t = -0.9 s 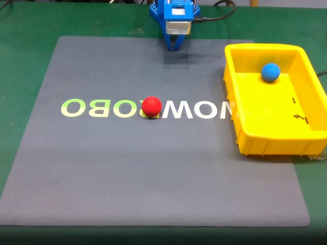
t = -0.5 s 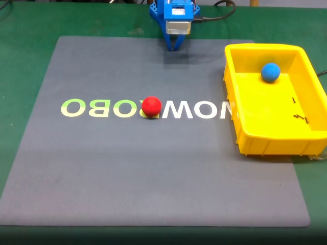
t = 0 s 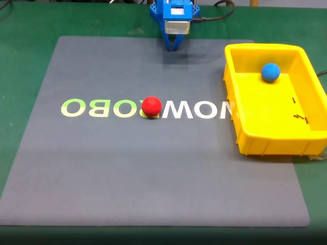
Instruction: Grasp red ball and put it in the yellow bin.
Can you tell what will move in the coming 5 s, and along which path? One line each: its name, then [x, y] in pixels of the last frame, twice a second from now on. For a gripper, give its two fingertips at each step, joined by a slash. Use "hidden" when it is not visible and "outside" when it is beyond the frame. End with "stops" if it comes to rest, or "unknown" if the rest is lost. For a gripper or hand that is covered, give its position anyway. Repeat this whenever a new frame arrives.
red ball: [152, 106] [152, 106] [152, 106] [152, 106] [152, 106] [152, 106] [152, 106] [145, 107] [145, 109] [173, 53] [242, 14]
blue robot gripper: [169, 50]/[174, 50] [162, 45]/[199, 43] [149, 54]/[189, 54] [136, 63]/[180, 65] [126, 78]/[171, 80] [131, 100]/[174, 101] [132, 107]/[174, 109] [135, 115]/[155, 117] [136, 117]/[153, 118] [162, 63]/[183, 65] [232, 26]/[255, 24]

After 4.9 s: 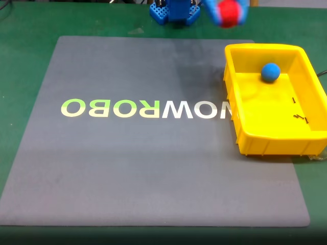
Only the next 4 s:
red ball: [229, 13] [295, 15] [291, 65] [296, 101] stops
blue robot gripper: [218, 25]/[242, 24] [289, 28]/[307, 23] [291, 32]/[316, 23] [292, 35]/[322, 23] [262, 11]/[284, 7] [182, 18]/[186, 15] [178, 29]/[183, 27] [175, 39]/[180, 38] [171, 50]/[177, 50]

